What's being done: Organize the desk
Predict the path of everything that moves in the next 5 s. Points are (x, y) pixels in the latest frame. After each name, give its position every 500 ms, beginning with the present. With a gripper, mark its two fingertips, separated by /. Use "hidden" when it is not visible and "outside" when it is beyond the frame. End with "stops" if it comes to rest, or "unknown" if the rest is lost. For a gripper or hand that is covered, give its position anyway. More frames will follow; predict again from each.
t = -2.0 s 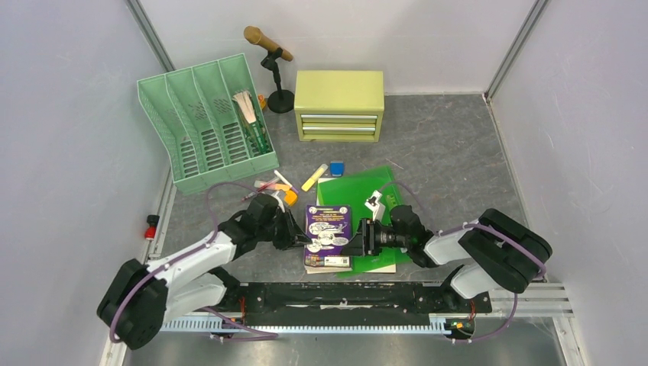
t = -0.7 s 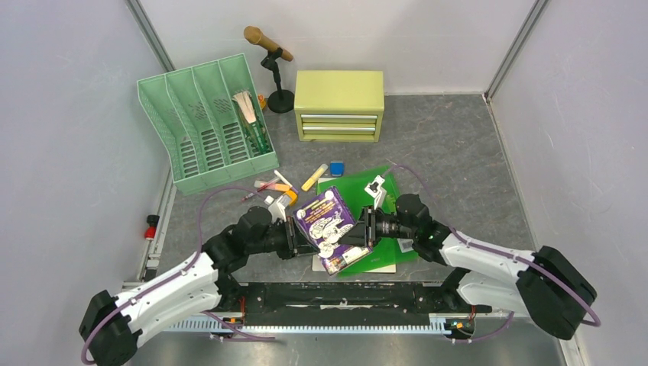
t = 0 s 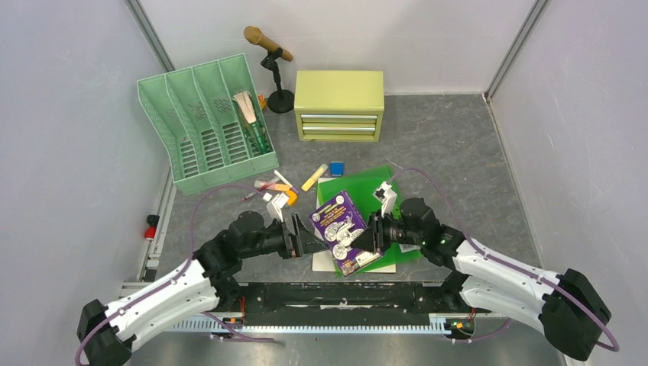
purple paperback book: (345, 233) (354, 238) (356, 249) (354, 259) (352, 262) (350, 260) (348, 258) stops
robot's left gripper: (314, 248)/(328, 246) (294, 247)/(314, 245) (292, 237)/(313, 238) (301, 237)/(320, 245) (313, 242)/(328, 252) (318, 245)/(328, 255) (324, 252)/(330, 261) (321, 252)/(324, 264) (318, 255)/(321, 261) stops
robot's right gripper: (351, 244)/(354, 242) (362, 249)/(365, 247) (365, 260)/(368, 256) (364, 272)/(365, 268) (362, 273)/(362, 269) (360, 271)/(360, 267) (358, 268)/(358, 264) (357, 267)/(358, 263) (358, 268)/(358, 264) (358, 268)/(359, 264) (360, 274)/(367, 258)

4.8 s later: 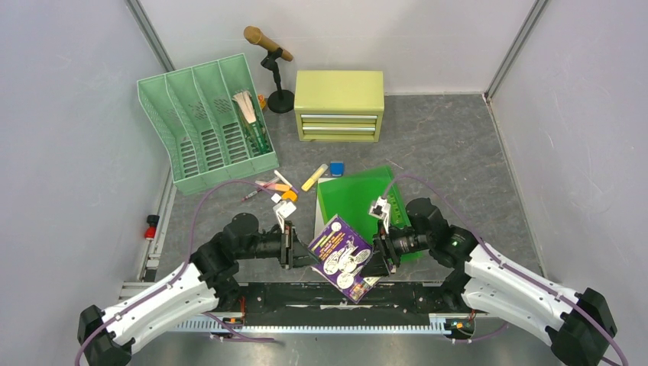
purple paperback book: (345, 258) (343, 255) (342, 231) (316, 187) (293, 177) (289, 184) (295, 167) (261, 127) (230, 116) (228, 130) (233, 140)
robot's left gripper: (320, 257)/(322, 260) (318, 254)/(321, 256) (319, 236)/(323, 238) (294, 195)/(299, 195) (272, 190)/(279, 190) (269, 193)/(277, 194) (279, 176)/(285, 174) (251, 126)/(257, 124) (216, 134)/(223, 131) (220, 147)/(227, 144) (223, 149)/(230, 147)
robot's right gripper: (359, 274)/(363, 261) (360, 266)/(370, 249) (367, 241)/(384, 222) (370, 244)/(389, 228) (370, 255)/(388, 241) (369, 257)/(387, 243) stops

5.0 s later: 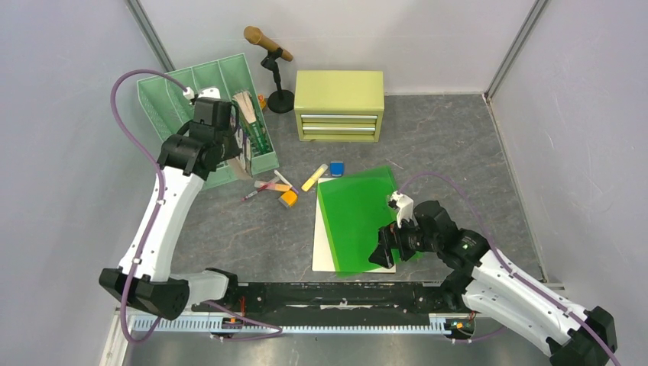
purple paperback book: (234, 141) (239, 136) (240, 124) (243, 118) (246, 119) (248, 122) stops
robot's left gripper: (224, 149)/(232, 147) (229, 142)/(237, 140) (231, 128)/(238, 125) (232, 119)/(239, 116) (238, 120)/(244, 117) (242, 123)/(248, 121) (233, 117)/(257, 105) (228, 110)/(256, 97) (236, 145)/(263, 134) (251, 213)/(276, 202) (276, 242)/(294, 226)
robot's right gripper: (369, 259)/(387, 246) (369, 259)/(386, 247) (370, 261)/(387, 248) (369, 263)/(387, 252) (370, 266)/(388, 256) (370, 267)/(388, 257) (370, 268)/(388, 258) (370, 267)/(387, 258) (369, 267)/(386, 258) (365, 258)/(384, 252) (366, 229)/(388, 225)

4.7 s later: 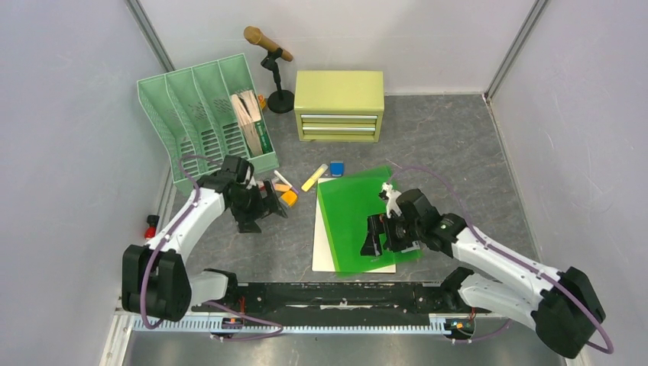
green plastic folder: (366, 220) (366, 220) (366, 220) (366, 220) (364, 218) (363, 215) (361, 206) (360, 198) (361, 191) (356, 187) (346, 187)
robot's left gripper: (262, 230)/(285, 216) (285, 249)/(299, 231) (310, 254)/(325, 242) (323, 249)/(332, 242) (325, 246)/(332, 241) (326, 246)/(333, 240) (326, 246)/(334, 240) (319, 241)/(333, 233) (280, 214)/(308, 212) (274, 225)/(300, 222) (280, 225)/(298, 214)
robot's right gripper: (361, 252)/(382, 246) (381, 214)/(405, 212) (403, 225)/(426, 227) (392, 222)/(408, 223) (391, 228)/(401, 231) (389, 217)/(396, 219) (382, 223)/(384, 223) (382, 214)/(382, 214) (385, 203)/(385, 203) (384, 198)/(384, 198) (370, 201)/(370, 201)

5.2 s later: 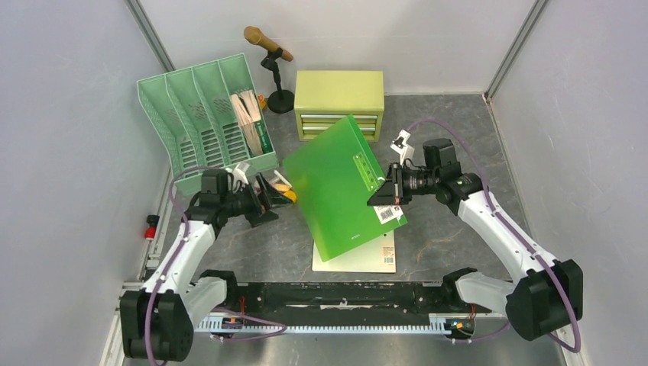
green plastic folder: (342, 188) (335, 184) (327, 182) (320, 184) (318, 189) (323, 196) (329, 207) (331, 207) (327, 197) (324, 176) (315, 143)
robot's left gripper: (278, 216)/(292, 202) (267, 191)/(274, 179) (266, 179)/(272, 169) (269, 170)/(273, 161) (276, 171)/(277, 165) (279, 185)/(280, 181) (280, 197)/(282, 194) (282, 195)/(282, 195) (281, 187)/(281, 187) (279, 169)/(279, 169) (274, 125)/(274, 125)
robot's right gripper: (368, 202)/(368, 202) (366, 200)/(366, 200) (358, 199)/(358, 199) (351, 202)/(351, 202) (350, 205)/(350, 205) (359, 208)/(359, 208) (366, 213)/(366, 213) (368, 213)/(368, 213) (369, 203)/(384, 195) (381, 186)/(402, 177) (384, 194)/(407, 188)

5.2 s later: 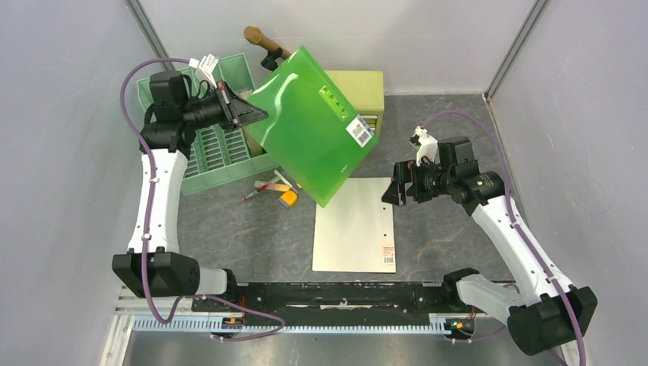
green plastic folder: (308, 124) (274, 109) (240, 92) (202, 78) (176, 77) (185, 91) (194, 100) (197, 96) (202, 93) (206, 92) (210, 92)
robot's left gripper: (267, 114)/(267, 114) (240, 111)/(240, 111) (211, 103)/(211, 103) (178, 90)/(178, 90) (161, 96)/(161, 96) (179, 114)/(179, 114) (180, 111)/(180, 111) (185, 104)/(185, 104) (190, 97)/(190, 97) (197, 89)/(197, 89) (203, 96)/(203, 96)
robot's right gripper: (383, 197)/(405, 192) (382, 201)/(403, 195) (380, 206)/(401, 200) (380, 211)/(400, 207) (379, 211)/(399, 207) (379, 213)/(398, 209) stops

